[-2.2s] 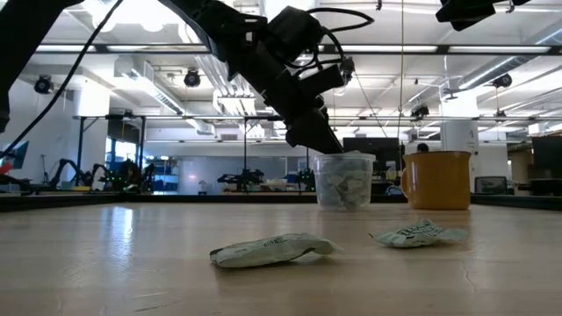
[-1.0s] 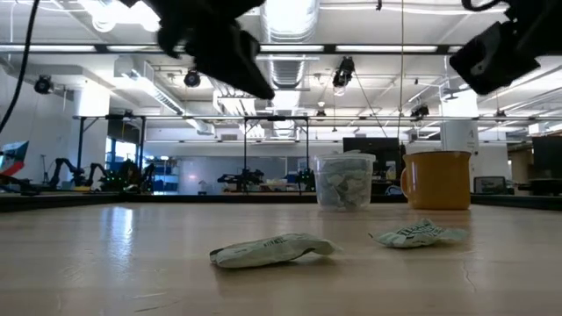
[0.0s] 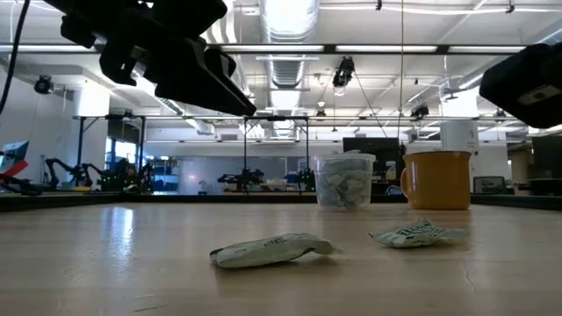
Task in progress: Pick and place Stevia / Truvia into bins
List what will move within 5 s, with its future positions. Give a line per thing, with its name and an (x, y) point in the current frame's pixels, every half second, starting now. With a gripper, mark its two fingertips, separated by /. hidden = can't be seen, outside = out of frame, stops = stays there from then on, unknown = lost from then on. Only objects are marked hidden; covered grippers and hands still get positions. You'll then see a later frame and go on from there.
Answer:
pale green sweetener packet: hidden hidden hidden hidden (521, 147) (394, 93) (342, 98) (337, 127) (333, 155) (338, 159) (340, 160)
robot's right gripper: outside outside outside outside (544, 141)/(543, 141) (385, 97)/(385, 97) (335, 95)/(335, 95) (329, 130)/(329, 130) (323, 153)/(323, 153) (327, 160)/(327, 160) (328, 160)/(328, 161)

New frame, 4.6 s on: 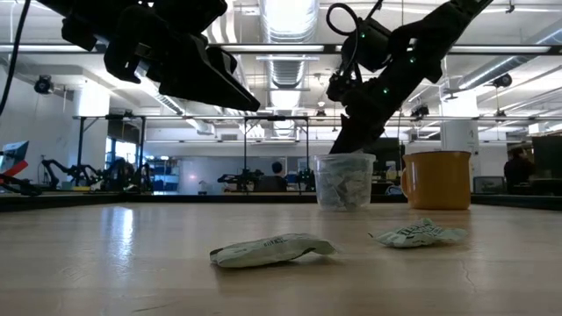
pale green sweetener packet: (419, 234) (419, 234) (419, 234) (419, 234) (419, 234) (421, 235) (413, 217) (388, 171) (363, 124) (345, 114) (335, 144)
robot's left gripper: (255, 107)/(248, 106) (255, 107)/(248, 106) (255, 107)/(247, 107) (255, 107)/(247, 107) (254, 109)/(246, 108) (247, 119)/(239, 119) (247, 119)/(240, 119) (246, 120)/(239, 120) (238, 132)/(231, 132) (247, 120)/(240, 118) (245, 123)/(238, 122)
robot's right gripper: (329, 161)/(329, 161) (328, 160)/(329, 160) (337, 132)/(338, 134) (430, 129)/(413, 136) (445, 160)/(424, 160) (433, 201)/(418, 198) (435, 237)/(413, 233) (431, 237)/(429, 237) (387, 151)/(387, 151) (354, 117)/(354, 117) (343, 146)/(343, 146)

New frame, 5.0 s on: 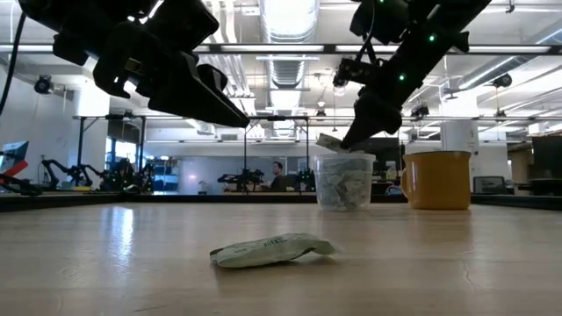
pale green sweetener packet: (335, 144) (332, 151) (334, 153) (337, 154) stops
pale green sweetener packet: (273, 250) (273, 250) (273, 250) (273, 250) (273, 250) (271, 252) (260, 257) (254, 254) (268, 242) (307, 158) (333, 121)
robot's left gripper: (245, 123)/(238, 122) (245, 123)/(238, 123) (245, 123)/(238, 123) (245, 124)/(238, 123) (229, 116)/(214, 108) (249, 156)/(217, 154) (271, 236)/(230, 242) (252, 256)/(212, 263) (239, 261)/(237, 261) (304, 163)/(304, 164) (328, 122)/(328, 122)
robot's right gripper: (343, 146)/(343, 146) (340, 154)/(340, 154) (341, 156)/(341, 156) (345, 135)/(346, 133) (345, 134)/(346, 132) (353, 129)/(352, 128) (367, 104)/(364, 105) (371, 102)/(369, 102) (371, 102)/(369, 103) (377, 107)/(375, 108) (420, 123)/(416, 125)

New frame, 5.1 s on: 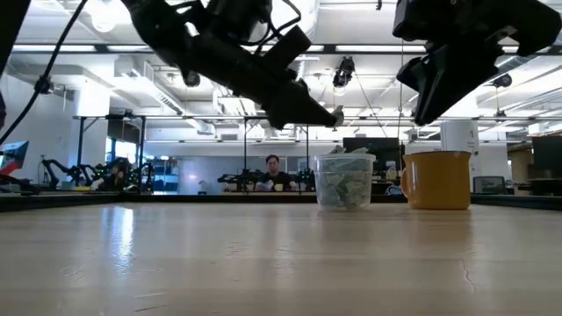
pale green sweetener packet: (337, 117) (341, 133) (343, 144) (345, 148) (345, 148) (346, 152) (347, 156) stops
robot's left gripper: (328, 121)/(329, 121) (334, 133)/(334, 133) (333, 133)/(335, 133) (321, 134)/(326, 134) (297, 113)/(299, 110) (288, 110)/(289, 108) (287, 111)/(289, 109) (285, 115)/(285, 112) (217, 44)/(211, 37) (140, 31)/(126, 19) (146, 59)/(133, 49)
robot's right gripper: (423, 122)/(419, 124) (420, 121)/(416, 122) (367, 101)/(366, 99) (356, 123)/(356, 121) (346, 129)/(346, 128) (345, 143)/(345, 143) (344, 155)/(345, 154) (347, 117)/(346, 117) (423, 25)/(420, 29) (467, 23)/(462, 27) (466, 39)/(460, 43)

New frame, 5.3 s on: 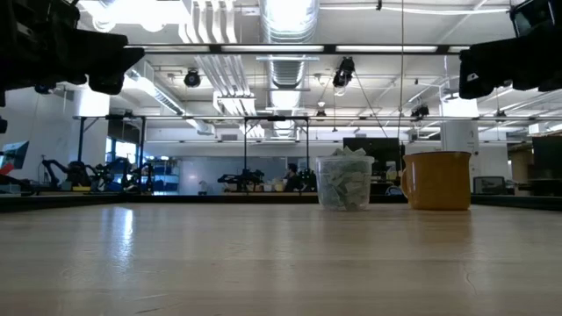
robot's left gripper: (146, 62)/(132, 53) (146, 65)/(132, 59) (150, 81)/(139, 76) (150, 103)/(139, 100) (150, 110)/(139, 107) stops
robot's right gripper: (468, 52)/(461, 55) (478, 52)/(470, 55) (448, 79)/(444, 82) stops

